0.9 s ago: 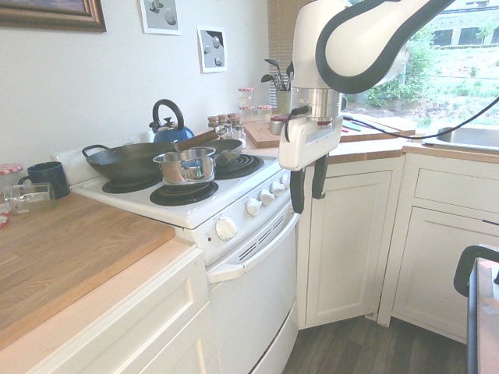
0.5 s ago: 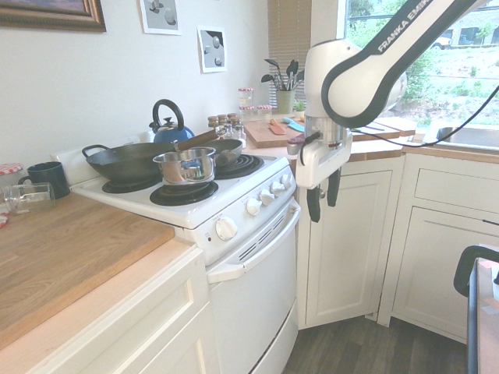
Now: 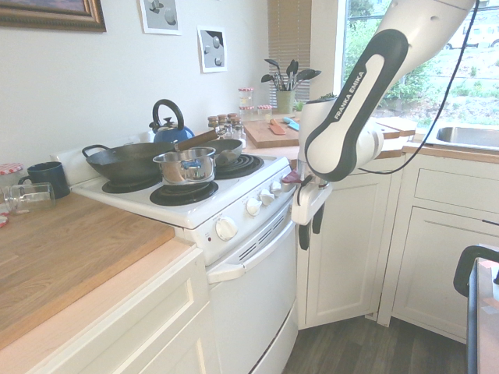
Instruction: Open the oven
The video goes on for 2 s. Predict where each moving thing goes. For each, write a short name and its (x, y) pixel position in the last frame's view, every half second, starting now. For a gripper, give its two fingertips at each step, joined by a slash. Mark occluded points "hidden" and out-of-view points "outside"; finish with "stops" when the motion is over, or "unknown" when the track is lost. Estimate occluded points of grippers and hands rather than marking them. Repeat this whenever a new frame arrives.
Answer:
white oven door: (257, 289) (257, 289) (257, 289) (262, 291) (281, 298)
robot gripper: (305, 249)/(317, 233) (270, 244)/(283, 229) (262, 249)/(276, 234) (276, 256)/(290, 241) (323, 273)/(333, 256)

